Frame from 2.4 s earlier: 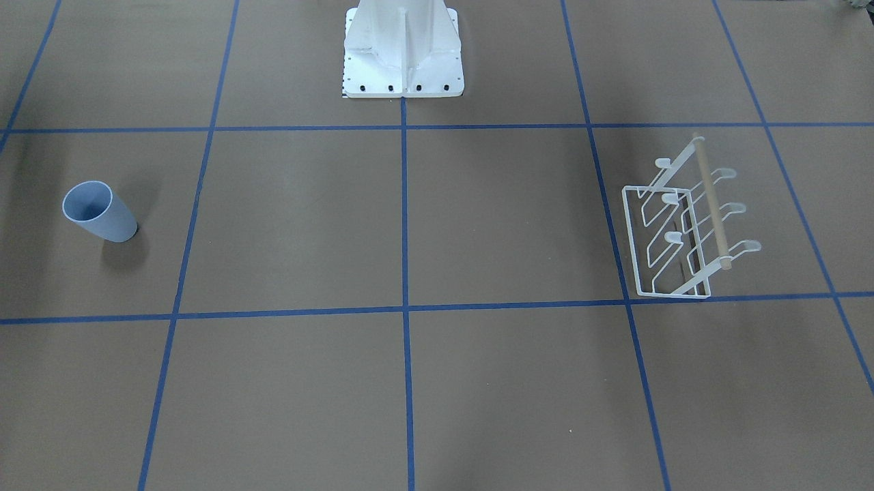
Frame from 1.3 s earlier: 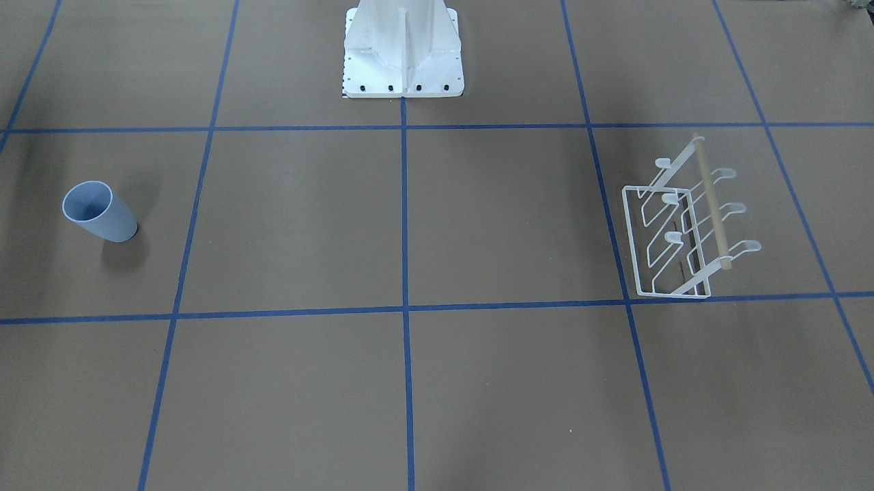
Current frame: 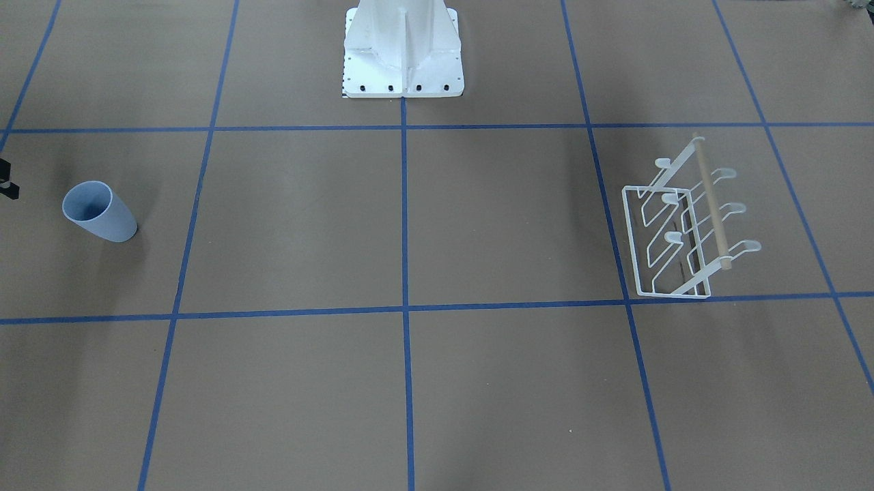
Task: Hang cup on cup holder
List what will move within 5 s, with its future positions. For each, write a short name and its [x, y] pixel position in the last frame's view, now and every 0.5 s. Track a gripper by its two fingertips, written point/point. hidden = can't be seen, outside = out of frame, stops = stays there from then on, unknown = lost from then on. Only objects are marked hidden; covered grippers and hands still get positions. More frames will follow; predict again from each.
light blue cup: [101, 213] [101, 213] [101, 213] [101, 213] [110, 208] [125, 199] [175, 189] [222, 167] [263, 118] [303, 48] hidden
robot's left gripper: outside outside outside outside outside outside outside [844, 174]/[800, 170] [707, 162]/[679, 152] [578, 101]/[555, 71] [457, 54]/[439, 5]
robot's right gripper: [22, 193]/outside [61, 184]/[7, 199] [76, 188]/[25, 203] [82, 199]/[32, 212] [86, 206]/[50, 215] [94, 205]/[92, 205] [144, 190]/[141, 191] [205, 175]/[203, 176] [240, 119]/[239, 121] [293, 45]/[293, 48] [330, 1]/[330, 4]

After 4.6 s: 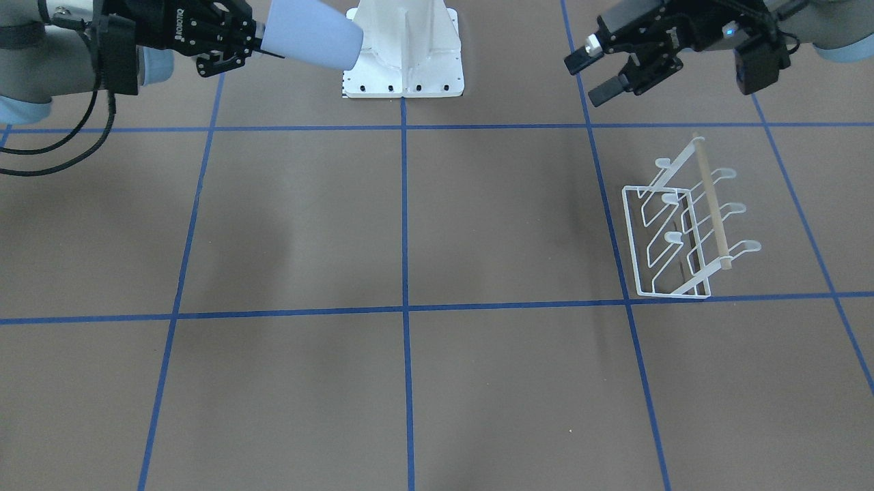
light blue cup: [311, 33] hidden hidden hidden hidden hidden hidden hidden hidden [373, 24] [457, 85]
robot's left gripper: [554, 91]/[530, 57] [443, 43]/outside [410, 13]/outside [391, 5]/outside outside outside outside outside outside [405, 29]/outside [472, 103]/[451, 70]
robot's right gripper: [307, 31]/[306, 34] outside/[329, 1] outside outside outside outside outside outside/[333, 7] outside/[307, 34] [211, 41]/[213, 106] [115, 175]/[81, 229]

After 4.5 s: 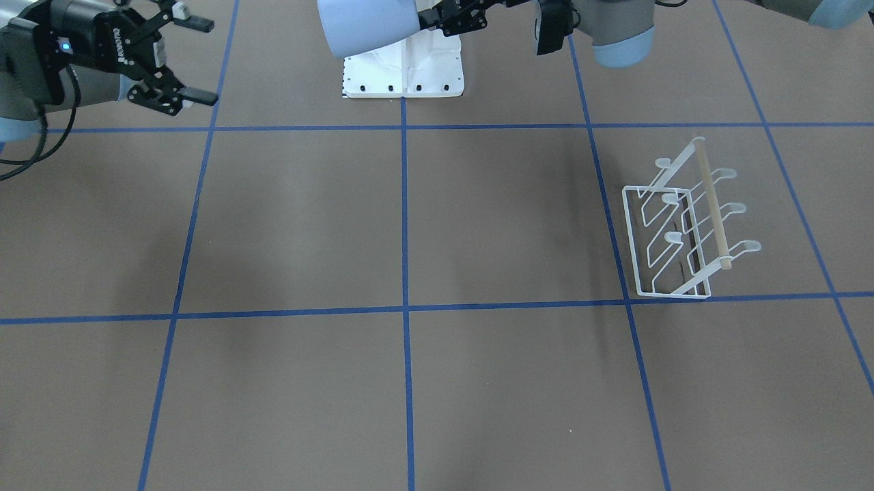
light blue cup: [367, 19] [451, 81] [534, 142] [612, 182] [667, 193] [681, 210] [694, 227] [681, 236] [665, 244] [651, 252] [651, 252]
robot's left gripper: [403, 24]/outside [466, 98]/[445, 66] [553, 144]/[518, 123] [656, 167]/[610, 159] [711, 178]/[664, 178] [728, 211]/[681, 211] [722, 214]/[676, 213] [716, 220]/[672, 218] [711, 228]/[669, 227] [724, 229]/[665, 227] [759, 236]/[697, 233]
robot's right gripper: [217, 32]/[221, 98] [123, 165]/[92, 220] [9, 291]/outside outside outside outside outside outside outside outside outside

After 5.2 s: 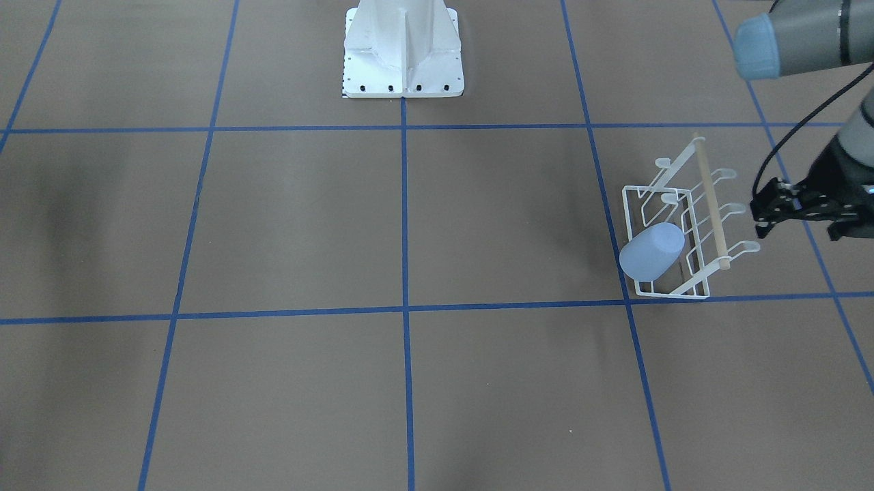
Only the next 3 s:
robot's left gripper: [808, 238]/[744, 234] outside/[873, 227] outside outside stops

